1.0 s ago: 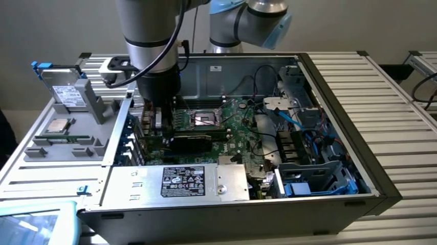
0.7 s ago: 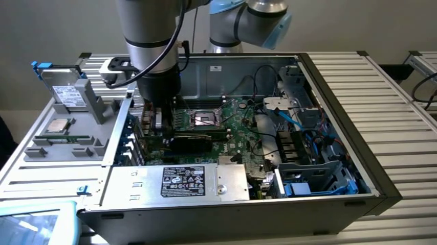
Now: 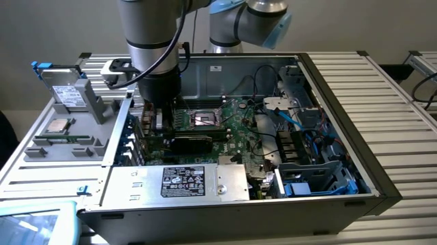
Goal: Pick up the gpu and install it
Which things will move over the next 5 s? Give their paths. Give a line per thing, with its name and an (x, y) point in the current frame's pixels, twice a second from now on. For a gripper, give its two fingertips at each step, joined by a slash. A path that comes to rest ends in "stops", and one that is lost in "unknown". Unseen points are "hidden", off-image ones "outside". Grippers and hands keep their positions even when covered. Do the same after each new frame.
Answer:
gripper: (169, 137)/(169, 139) (169, 137)/(169, 138) (168, 131)/(168, 133) (170, 128)/(169, 130) (179, 128)/(179, 129) (189, 128)/(189, 129) (196, 127)/(196, 129) (197, 129)/(197, 130) (199, 130)/(199, 131) (199, 132)/(199, 133) (199, 135)/(199, 136)

